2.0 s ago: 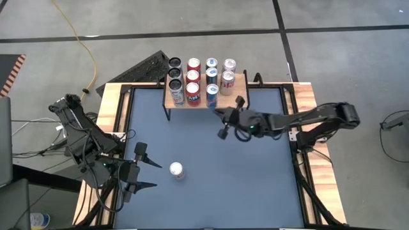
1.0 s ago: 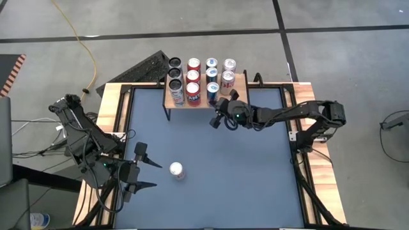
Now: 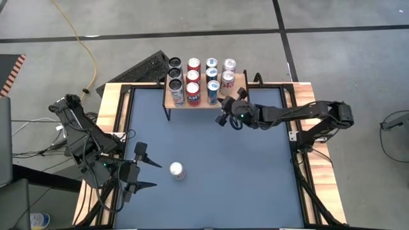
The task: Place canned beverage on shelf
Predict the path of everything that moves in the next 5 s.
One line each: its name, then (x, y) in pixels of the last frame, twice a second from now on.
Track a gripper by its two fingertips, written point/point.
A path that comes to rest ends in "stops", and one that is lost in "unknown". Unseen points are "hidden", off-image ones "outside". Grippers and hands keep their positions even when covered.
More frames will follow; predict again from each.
silver Diet Coke can: (178, 171) (178, 171) (178, 171) (178, 171) (178, 171) (177, 171) (177, 170) (181, 164) (193, 154) (218, 122) (229, 101)
robot's left gripper: (162, 168)/(157, 184) (162, 168)/(157, 184) (161, 168)/(156, 184) (160, 173)/(153, 189) (154, 180)/(146, 197) (152, 181)/(145, 197) (153, 179)/(146, 196) (153, 179)/(146, 196) (153, 178)/(147, 195) (154, 175)/(149, 192) (155, 173)/(150, 189)
robot's right gripper: (219, 99)/(219, 99) (219, 95)/(219, 95) (213, 114)/(214, 114) (194, 162)/(196, 145) (171, 173)/(174, 157) (171, 176)/(175, 159) (171, 175)/(175, 160) (175, 172)/(179, 161) (187, 159)/(190, 147) (220, 123)/(225, 113) (226, 98)/(230, 89)

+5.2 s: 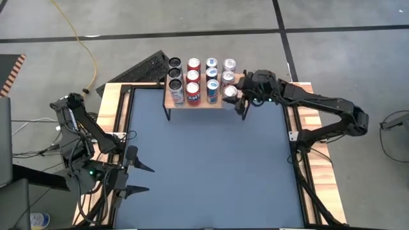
robot's right gripper: (225, 96)/(229, 87) (225, 94)/(228, 85) (224, 94)/(228, 85) (225, 96)/(231, 85) (229, 97)/(235, 86) (231, 97)/(238, 86) (240, 99)/(247, 89) (239, 92)/(241, 89) (237, 91)/(239, 88) (236, 98)/(238, 95) (231, 100)/(232, 97)

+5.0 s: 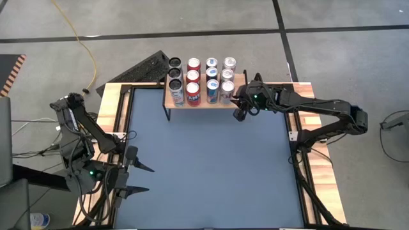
robot's left gripper: (154, 173)/(149, 190) (154, 173)/(149, 190) (155, 173)/(150, 190) (155, 172)/(150, 189) (155, 172)/(151, 189) (155, 172)/(151, 188) (156, 168)/(152, 184) (158, 164)/(155, 181) stops
robot's right gripper: (231, 100)/(232, 97) (232, 98)/(234, 96) (221, 108)/(223, 105) (222, 104)/(224, 101) (223, 103)/(225, 100) (241, 94)/(243, 91) (248, 60)/(248, 59) (243, 57)/(243, 57) (234, 58)/(234, 58) (238, 59)/(238, 59) (233, 63)/(233, 63)

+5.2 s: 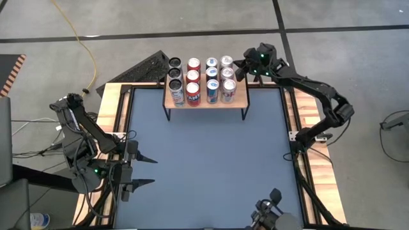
robot's left gripper: (158, 164)/(155, 181) (158, 164)/(155, 181) (158, 166)/(155, 183) (158, 163)/(155, 180) (146, 156)/(141, 171) (142, 146)/(138, 159) (132, 139)/(125, 151) (139, 143)/(134, 155) (145, 152)/(139, 163) (148, 162)/(142, 172) (145, 172)/(137, 182)
robot's right gripper: (234, 63)/(234, 63) (244, 76)/(244, 76) (235, 90)/(235, 90) (243, 89)/(243, 89) (256, 111)/(256, 111) (256, 127)/(256, 127) (270, 121)/(270, 121) (270, 127)/(270, 127) (262, 137)/(262, 137) (259, 138)/(259, 138) (258, 129)/(258, 129)

